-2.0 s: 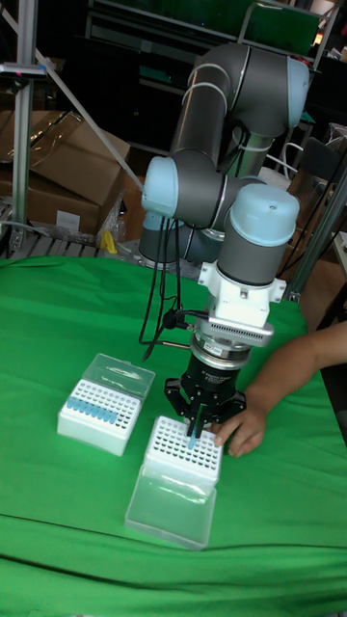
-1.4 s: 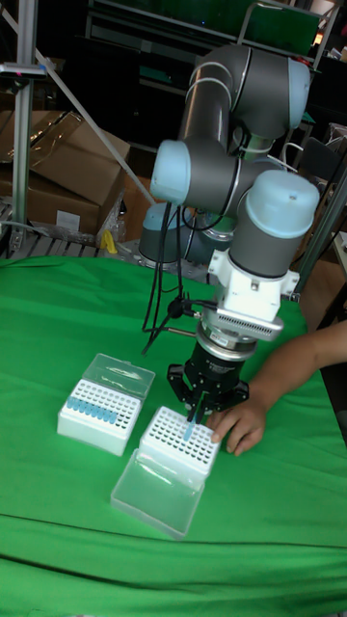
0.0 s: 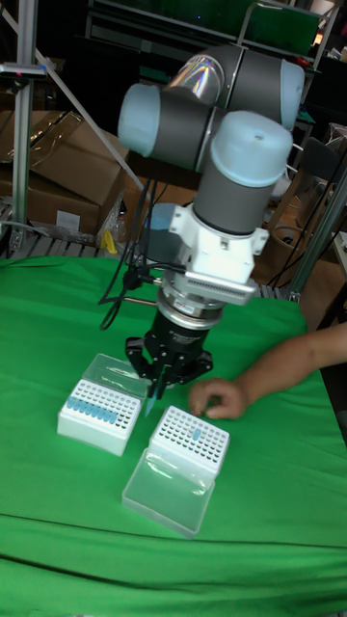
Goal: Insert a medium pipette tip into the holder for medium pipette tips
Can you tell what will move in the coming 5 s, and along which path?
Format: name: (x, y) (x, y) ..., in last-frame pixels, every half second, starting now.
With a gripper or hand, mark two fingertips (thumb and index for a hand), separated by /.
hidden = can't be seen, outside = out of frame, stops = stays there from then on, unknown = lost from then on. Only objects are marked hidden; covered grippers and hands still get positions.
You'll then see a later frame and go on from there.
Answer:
blue pipette tip: (151, 403) (133, 406) (124, 411) (121, 416) (125, 423) stops
black two-finger gripper: (150, 397)/(159, 399) (131, 402)/(140, 403) (121, 406)/(131, 408) (116, 410)/(128, 412) (110, 414)/(131, 414) (132, 417)/(153, 419) (169, 422)/(189, 426) (181, 429)/(200, 432) (193, 435)/(210, 439) (193, 436)/(207, 439) (193, 437)/(203, 440)
human hand: (207, 413)/(194, 414) (171, 398)/(163, 389) (157, 393)/(150, 380) (158, 394)/(150, 382) (159, 392)/(149, 381) (180, 403)/(178, 402) (213, 420)/(228, 436) (213, 421)/(227, 438) (213, 422)/(227, 439) stops

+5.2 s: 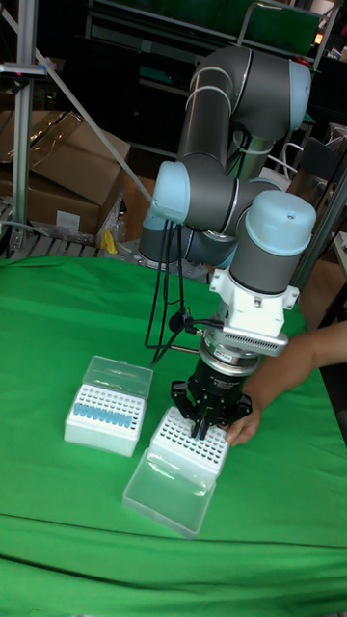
blue pipette tip: (197, 436) (193, 426) (189, 416) (186, 408) (168, 409) (150, 411) (141, 412) (138, 412) (136, 412) (134, 412) (131, 421)
mostly empty white tip box with clear lid: (177, 471) (174, 467) (171, 464) (168, 461) stops
black two-finger gripper: (193, 438)/(202, 440) (190, 425)/(199, 427) (186, 412)/(196, 414) (184, 402)/(193, 404) (166, 404)/(175, 406) (148, 406)/(157, 407) (139, 407)/(148, 408) (136, 407)/(145, 408) (134, 406)/(143, 408) (132, 406)/(142, 407) (127, 408)/(141, 409)
human hand: (215, 423)/(228, 441) (213, 421)/(224, 437) (211, 419)/(220, 434) (210, 417)/(217, 431) stops

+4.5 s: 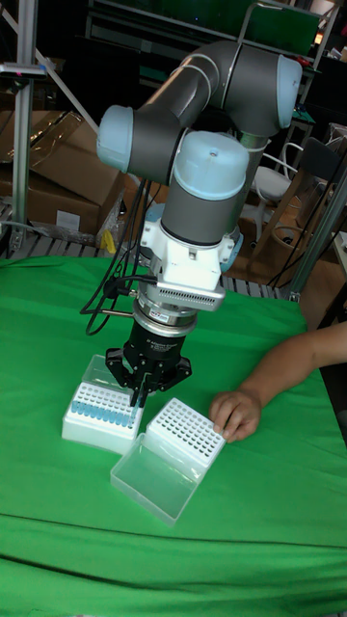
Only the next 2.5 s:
blue pipette tip: (134, 412) (131, 421) stops
black two-finger gripper: (132, 406)/(142, 407) (127, 408)/(141, 409) (125, 400)/(135, 401) (120, 387)/(128, 389) (114, 375)/(121, 376) (108, 362)/(113, 363)

